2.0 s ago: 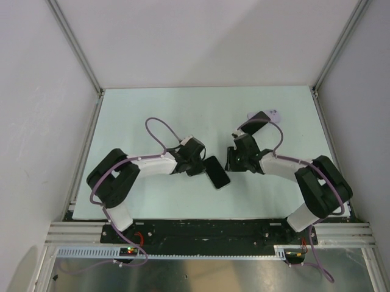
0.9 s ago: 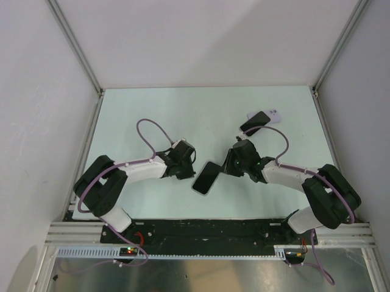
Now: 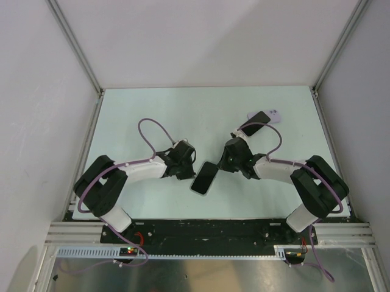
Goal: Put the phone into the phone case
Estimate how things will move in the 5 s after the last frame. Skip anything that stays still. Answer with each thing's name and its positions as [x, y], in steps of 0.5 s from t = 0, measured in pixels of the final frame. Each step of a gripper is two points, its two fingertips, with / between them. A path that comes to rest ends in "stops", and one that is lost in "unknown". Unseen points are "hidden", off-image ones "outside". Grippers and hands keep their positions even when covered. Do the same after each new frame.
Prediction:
robot's left gripper: [193, 176]/[193, 176] [188, 180]/[190, 179] [188, 182]/[189, 181] [190, 182]/[191, 181] [190, 182]/[191, 182] [190, 182]/[191, 182] [195, 174]/[198, 174] [192, 179]/[195, 179] [191, 184]/[194, 183] stops
robot's right gripper: [218, 166]/[220, 166] [216, 168]/[224, 169] [209, 189]/[216, 190] [204, 191]/[210, 192] [204, 192]/[208, 192] [203, 193]/[208, 192] [222, 166]/[232, 168] [221, 168]/[227, 169] [218, 162]/[221, 163] stops

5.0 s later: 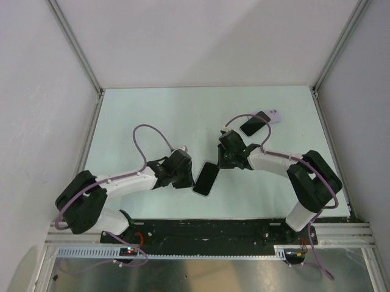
black phone in clear case: [206, 179] [206, 179] [206, 178] [204, 178] [204, 178] [204, 178] [204, 178] [204, 178] [201, 175] [194, 166] [178, 149]
robot's left gripper: [189, 185]/[194, 185] [188, 191]/[194, 190] [192, 190]/[196, 189] [192, 190]/[196, 189] [192, 189]/[195, 189] [191, 187]/[194, 187] [189, 178]/[198, 177] [195, 166]/[214, 168] [198, 170]/[216, 174] [194, 165]/[209, 168] [168, 142]/[183, 143]
robot's right gripper: [218, 165]/[221, 165] [218, 166]/[219, 166] [216, 166]/[217, 166] [215, 165]/[216, 165] [215, 166]/[216, 165] [215, 165]/[218, 165] [214, 167]/[226, 167] [228, 149]/[244, 153] [236, 153]/[253, 158] [237, 154]/[253, 159] [242, 153]/[258, 159]

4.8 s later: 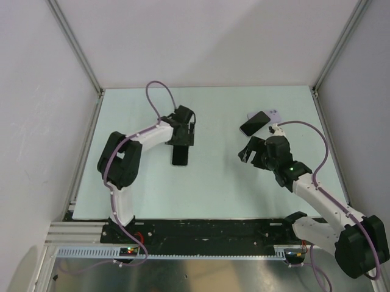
bare black phone: [255, 123] [255, 123] [255, 123] [255, 123] [255, 123] [254, 123] [252, 123] [243, 134] [229, 152] [218, 149] [217, 146]
robot's left gripper: [174, 144]/[189, 145] [169, 141]/[183, 142] [160, 128]/[180, 126] [170, 140]/[190, 138] [171, 143]/[191, 142] [172, 141]/[192, 140] [173, 142]/[193, 140] [181, 143]/[199, 140] [197, 155]/[211, 151] [209, 155]/[218, 151] [215, 152]/[215, 152]
robot's right gripper: [240, 154]/[256, 159] [245, 151]/[261, 158] [255, 142]/[268, 154] [265, 122]/[271, 133] [262, 117]/[265, 126] [260, 119]/[261, 124] [258, 121]/[259, 123] [248, 133]/[248, 134] [234, 147]/[234, 148] [223, 143]/[223, 144] [219, 139]/[219, 143]

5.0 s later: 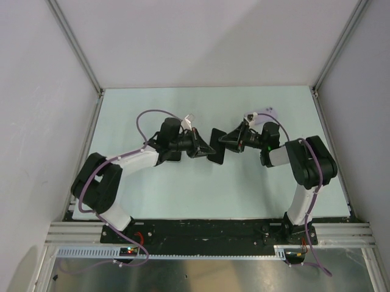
bare black phone: [217, 146] [203, 141] [192, 145] [190, 143] [190, 143] [184, 140] [180, 146] [179, 147] stops
lilac phone case: [261, 116] [261, 116] [261, 116] [261, 116] [256, 120] [230, 146] [225, 152] [225, 152] [225, 152] [225, 152] [221, 152]
robot's left gripper: [215, 152]/[215, 152] [202, 148]/[202, 148] [191, 152]/[191, 152] [189, 150]/[189, 150] [188, 150]/[188, 150] [183, 148]/[183, 148] [179, 153]/[179, 153] [177, 154]/[178, 154] stops
robot's right gripper: [219, 139]/[219, 143] [244, 112]/[252, 120] [272, 94]/[277, 99] [270, 101]/[274, 105] [263, 106]/[267, 110] [234, 132]/[240, 133] [237, 130]/[252, 137] [230, 133]/[241, 149] [227, 138]/[237, 154] [226, 142]/[236, 157] [222, 143]/[232, 154]

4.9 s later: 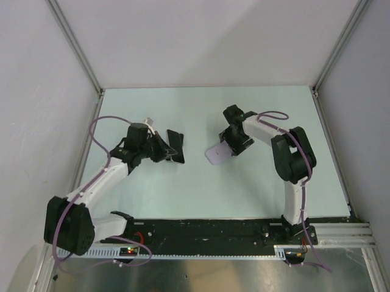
bare black phone: [175, 147] [182, 143] [174, 133] [162, 129] [157, 130] [157, 132] [159, 138] [176, 147] [191, 136] [199, 136] [205, 131]
lilac phone case: [222, 152] [211, 149] [207, 148] [207, 148] [207, 148] [207, 148] [209, 149] [203, 147] [203, 148] [209, 149] [212, 146]
robot's left gripper: [175, 153]/[175, 153] [184, 147]/[184, 147] [180, 144]/[180, 144] [158, 135]/[158, 135] [158, 137]/[158, 137] [158, 139]/[158, 139] [160, 143]/[160, 143] [176, 153]/[176, 153] [193, 142]/[193, 142] [201, 143]/[201, 143] [205, 137]/[205, 137]
robot's right gripper: [224, 144]/[233, 155] [209, 136]/[216, 143] [206, 129]/[223, 136] [203, 144]/[221, 149] [199, 146]/[217, 151] [199, 149]/[216, 154] [201, 150]/[216, 155] [197, 148]/[209, 154] [197, 148]/[208, 156] [203, 145]/[214, 155] [207, 138]/[215, 149]

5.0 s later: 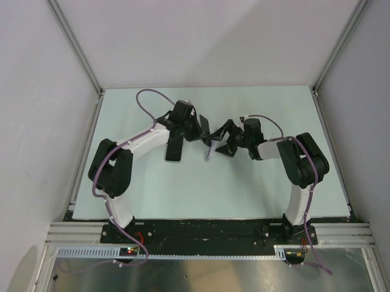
bare black phone: [205, 131] [213, 139] [203, 139] [198, 146] [197, 165] [206, 163] [213, 164] [213, 165] [212, 167] stops
lilac phone case: [213, 146] [216, 148] [216, 148] [213, 151] [211, 164] stops
robot's left gripper: [206, 137]/[206, 137] [212, 145]/[212, 145] [202, 146]/[202, 146] [197, 151]/[197, 151] [196, 171]/[196, 171] [205, 169]/[205, 169] [214, 168]/[214, 168] [212, 169]/[212, 169] [211, 172]/[211, 171] [209, 176]/[211, 169] [207, 178]/[209, 172]
robot's right gripper: [208, 137]/[215, 149] [213, 140]/[223, 150] [218, 142]/[229, 148] [223, 148]/[223, 148] [218, 166]/[222, 166] [223, 162]/[235, 165] [225, 154]/[236, 159] [223, 157]/[234, 161] [217, 155]/[228, 159] [216, 157]/[227, 160] [214, 160]/[226, 163]

